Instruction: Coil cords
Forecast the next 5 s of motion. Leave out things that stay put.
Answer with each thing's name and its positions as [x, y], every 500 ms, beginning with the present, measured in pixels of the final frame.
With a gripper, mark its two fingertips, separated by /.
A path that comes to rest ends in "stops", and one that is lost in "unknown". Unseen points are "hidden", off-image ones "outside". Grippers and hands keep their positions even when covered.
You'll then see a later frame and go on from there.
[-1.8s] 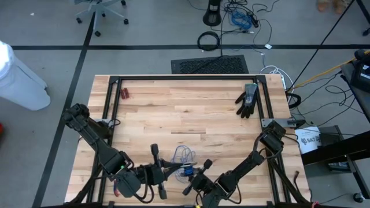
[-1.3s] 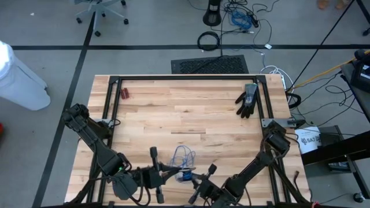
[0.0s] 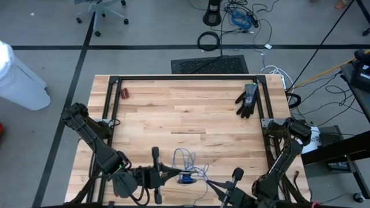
spool of blue wire: [187, 178] [188, 171] [189, 167] [191, 164] [193, 161] [195, 162] [196, 163] [196, 165] [194, 167] [192, 167] [190, 167]
robot's left gripper: [182, 171]/[182, 171] [183, 164]/[183, 164] [184, 162]/[184, 162] [186, 159]/[186, 159] [188, 155]/[188, 156] [189, 156]/[189, 156] [191, 158]/[191, 159] [192, 161]/[192, 161] [189, 162]/[189, 162] [188, 163]/[188, 163] [184, 162]/[184, 162]
robot's right gripper: [207, 181]/[207, 181] [205, 186]/[205, 186] [200, 184]/[200, 184] [195, 181]/[195, 181] [187, 178]/[187, 178] [184, 176]/[184, 176] [182, 170]/[182, 170] [183, 169]/[183, 169] [189, 173]/[189, 173] [194, 176]/[195, 175] [196, 182]/[198, 179]

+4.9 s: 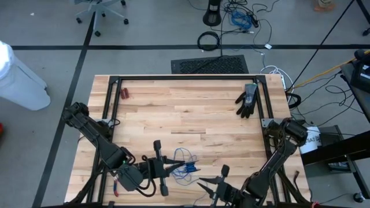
spool of blue wire: [190, 167] [188, 167] [187, 166] [183, 168] [173, 166] [165, 172] [163, 173] [166, 169] [169, 170] stops
robot's left gripper: [185, 162]/[185, 162] [182, 162]/[182, 162] [181, 161]/[181, 162] [178, 162]/[178, 163] [168, 161]/[168, 161] [160, 165]/[160, 165] [157, 167]/[157, 168] [161, 164]/[162, 164] [165, 164]/[165, 164] stops
robot's right gripper: [197, 182]/[199, 179] [184, 185]/[187, 179] [178, 178]/[180, 172] [182, 176]/[182, 176] [187, 180]/[187, 180] [190, 181]/[190, 181] [190, 179]/[190, 179] [183, 181]/[185, 177] [173, 187]/[174, 182] [168, 188]/[169, 182] [167, 182]/[167, 182]

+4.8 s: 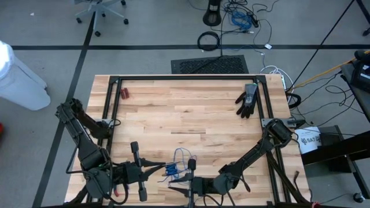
spool of blue wire: [172, 169] [171, 170] [171, 173] [173, 174] [178, 168] [181, 165] [183, 163] [184, 163] [184, 164] [183, 166] [183, 169]
robot's left gripper: [166, 164]/[166, 164] [166, 164]/[166, 165] [167, 169]/[167, 170] [168, 166]/[168, 166] [174, 159]/[174, 160] [178, 154]/[178, 155] [180, 153]/[180, 153] [180, 157]/[180, 157] [178, 159]/[178, 160] [179, 163]/[179, 164] [179, 164]/[179, 164]
robot's right gripper: [168, 186]/[168, 182] [173, 178]/[173, 177] [193, 175]/[193, 175] [194, 179]/[194, 179] [184, 187]/[184, 187] [174, 176]/[174, 176] [174, 171]/[174, 171] [175, 172]/[175, 172] [185, 185]/[186, 182] [197, 183]/[198, 180] [181, 183]/[182, 179]

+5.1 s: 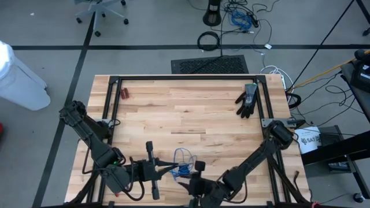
spool of blue wire: [183, 170] [182, 173] [180, 176] [176, 176] [170, 169] [164, 165] [166, 168] [171, 175] [171, 178] [173, 174] [175, 173]
loose blue wire: [183, 165] [184, 165] [184, 165] [186, 166] [188, 168] [190, 170] [188, 169] [186, 167] stops
robot's left gripper: [179, 164]/[179, 165] [176, 170]/[176, 170] [176, 169]/[176, 169] [173, 171]/[173, 171] [165, 164]/[165, 165] [156, 158]/[156, 158] [162, 162]/[162, 163] [168, 170]/[168, 170] [166, 173]/[166, 173] [168, 169]/[168, 169] [170, 167]/[170, 168]
robot's right gripper: [179, 183]/[180, 178] [179, 176]/[180, 171] [177, 173]/[177, 171] [189, 171]/[189, 171] [204, 173]/[204, 173] [215, 174]/[215, 174] [212, 181]/[213, 179] [196, 188]/[197, 185] [179, 189]/[179, 185] [187, 189]/[187, 185] [182, 184]/[182, 180]

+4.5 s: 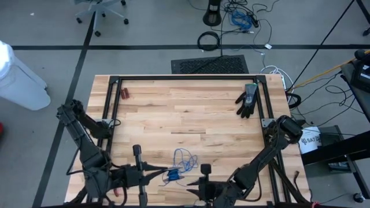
spool of blue wire: [173, 174] [175, 173] [175, 176] [174, 176] [172, 177] [171, 178] [170, 180] stops
robot's left gripper: [168, 169]/[168, 169] [170, 167]/[170, 168] [170, 170]/[170, 171] [170, 172]/[170, 172] [168, 172]/[168, 172] [164, 172]/[165, 173] [165, 174]/[165, 175] stops
robot's right gripper: [187, 189]/[187, 185] [182, 184]/[182, 180] [178, 180]/[178, 172] [174, 173]/[174, 167] [175, 174]/[175, 174] [196, 176]/[196, 176] [204, 179]/[204, 179] [206, 183]/[206, 182] [198, 183]/[198, 179] [177, 186]/[178, 180] [172, 187]/[173, 183]

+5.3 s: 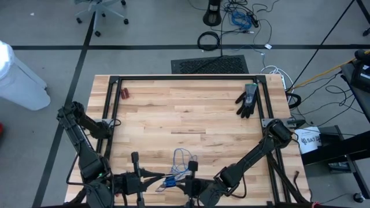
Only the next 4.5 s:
spool of blue wire: [171, 181] [169, 181] [169, 181] [169, 182] [169, 181] [176, 170] [179, 164] [177, 166] [172, 166] [167, 165]
loose blue wire: [183, 168] [185, 170] [188, 173] [187, 173] [187, 177] [184, 176] [179, 179] [179, 176] [181, 175] [183, 174]
robot's left gripper: [165, 175]/[165, 176] [164, 175]/[164, 176] [164, 175]/[164, 176] [164, 176]/[164, 176] [164, 174]/[164, 174] [170, 164]/[170, 165] [173, 159]/[174, 159] [170, 160]/[170, 160] [159, 161]/[159, 161] [159, 159]/[159, 160]
robot's right gripper: [172, 183]/[172, 183] [191, 185]/[191, 185] [202, 190]/[202, 190] [199, 193]/[199, 193] [200, 197]/[200, 197] [192, 189]/[192, 189] [177, 193]/[177, 193] [175, 194]/[175, 194] [179, 185]/[179, 182] [191, 187]/[191, 184]

